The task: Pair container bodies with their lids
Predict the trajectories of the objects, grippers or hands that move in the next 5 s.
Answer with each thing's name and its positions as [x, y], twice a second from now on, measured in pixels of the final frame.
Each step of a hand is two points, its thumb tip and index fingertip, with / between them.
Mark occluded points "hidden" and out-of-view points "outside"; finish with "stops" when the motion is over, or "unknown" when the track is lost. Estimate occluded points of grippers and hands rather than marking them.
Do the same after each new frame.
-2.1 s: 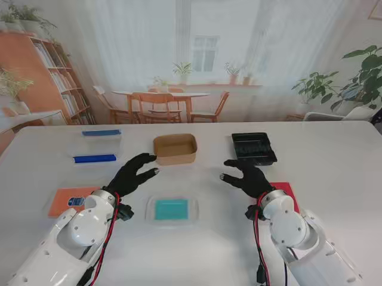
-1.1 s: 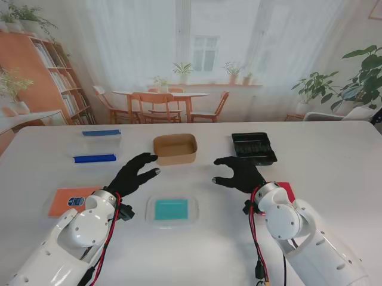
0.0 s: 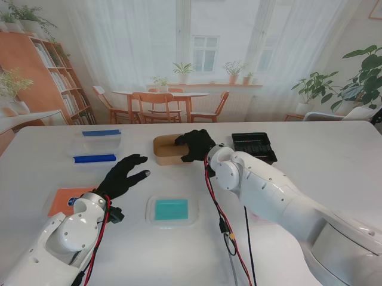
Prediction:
brown paper container: [175, 149] [175, 149] [175, 149] [179, 154] [185, 159] [189, 164] stops
left: [149, 173]/[147, 159] [147, 171]/[145, 157] [147, 171]/[145, 157] [151, 170]/[150, 157] [158, 171]/[156, 157] [164, 173]/[163, 159] [164, 174]/[164, 160] [164, 175]/[164, 160] [150, 188]/[151, 182] [153, 193]/[148, 200] [149, 200]/[138, 210]
right: [182, 159]/[175, 142] [181, 163]/[176, 148] [184, 163]/[180, 153] [191, 165]/[185, 156] [197, 171]/[191, 162] [201, 178]/[196, 168] [198, 179]/[195, 170] [194, 171]/[193, 153] [205, 190]/[208, 176] [199, 198]/[210, 201] [198, 201]/[209, 207]

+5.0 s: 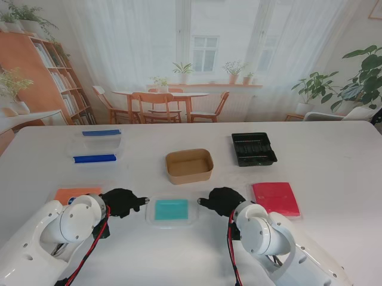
clear lid with teal patch: [172, 211] [172, 211] [172, 211] [171, 211] [171, 210] [171, 209] [170, 208] [169, 206] [170, 200] [172, 193] [174, 187]
left: [149, 200]/[138, 210] [150, 200]/[138, 210] [154, 197]/[141, 209] [157, 195]/[144, 210] [158, 194]/[145, 209] [158, 192]/[145, 208] [156, 190]/[145, 206] [155, 189]/[143, 204] [156, 183]/[145, 197] [158, 175]/[147, 189] [161, 167]/[149, 182]
right: [198, 201]/[209, 207] [195, 203]/[207, 210] [192, 201]/[203, 210] [189, 200]/[199, 212] [188, 199]/[198, 212] [188, 199]/[198, 212] [186, 198]/[197, 211] [185, 197]/[195, 210] [186, 191]/[196, 204] [187, 184]/[197, 198] [188, 178]/[199, 191]

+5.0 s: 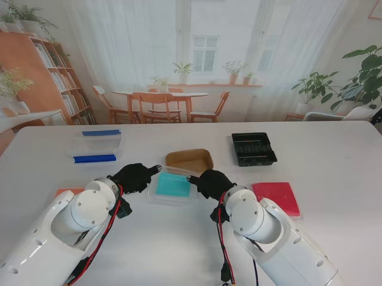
clear lid with teal patch: [174, 187] [180, 170] [185, 159] [188, 160] stops
left: [161, 167]/[149, 182] [166, 151]/[155, 167] [171, 141]/[161, 156] [175, 143]/[164, 158] [176, 145]/[165, 160] [176, 148]/[165, 163] [176, 149]/[165, 165] [177, 151]/[166, 166] [176, 152]/[166, 167] [174, 153]/[165, 167] [171, 155]/[163, 167]
right: [188, 178]/[199, 191] [195, 161]/[204, 173] [199, 145]/[209, 157] [202, 145]/[211, 158] [203, 145]/[212, 158] [203, 147]/[212, 159] [204, 149]/[214, 160] [205, 151]/[215, 160] [206, 153]/[215, 163] stops

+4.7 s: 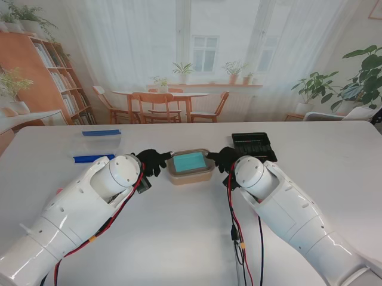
left: [173, 154]/[165, 167] [169, 156]/[162, 168] [168, 155]/[162, 166] [168, 155]/[161, 166] [168, 156]/[162, 166] [167, 157]/[161, 165] [168, 157]/[164, 155] [168, 159]/[169, 148] [167, 161]/[172, 148] [167, 163]/[174, 150] [168, 165]/[175, 152]
right: [206, 154]/[216, 165] [207, 155]/[217, 166] [208, 156]/[217, 166] [209, 158]/[216, 152] [208, 169]/[207, 150] [207, 173]/[206, 157] [207, 174]/[206, 160] stops

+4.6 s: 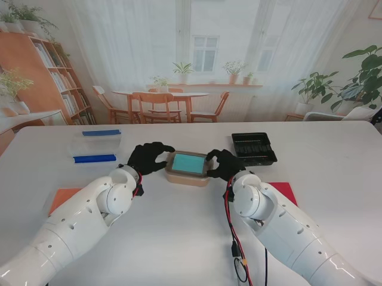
left: [167, 163]/[174, 150] [168, 166]/[175, 152] [168, 168]/[175, 155] [169, 169]/[175, 156] [169, 170]/[175, 157] [170, 170]/[175, 157] [171, 170]/[175, 157] [171, 168]/[173, 155] [169, 164]/[171, 150] [167, 161]/[168, 148] [163, 164]/[162, 155]
right: [207, 173]/[207, 160] [207, 173]/[208, 160] [208, 174]/[210, 160] [208, 174]/[210, 160] [207, 174]/[210, 160] [207, 174]/[209, 160] [207, 173]/[209, 160] [205, 171]/[208, 159] [202, 168]/[206, 157] [196, 168]/[201, 159] [178, 181]/[185, 173]

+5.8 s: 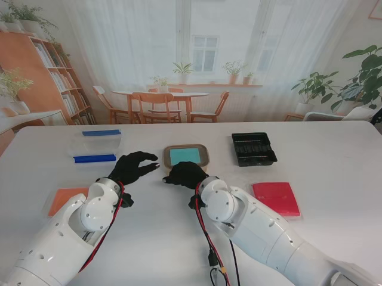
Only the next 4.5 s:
brown paper container: [186, 161] [184, 152] [182, 146] stops
clear lid with teal patch: [186, 157] [183, 148] [181, 142] stops
red plastic lid: [276, 200] [276, 200] [276, 200] [276, 200] [276, 200] [276, 200] [274, 200] [270, 201] [261, 203] [244, 207]
right: [164, 179]/[171, 173] [162, 172]/[169, 164] [158, 166]/[165, 158] [185, 167]/[192, 157] [222, 170]/[230, 158] [258, 176]/[265, 159] [277, 189]/[283, 167] [273, 195]/[280, 176] [264, 200]/[273, 183] [247, 204]/[255, 186]

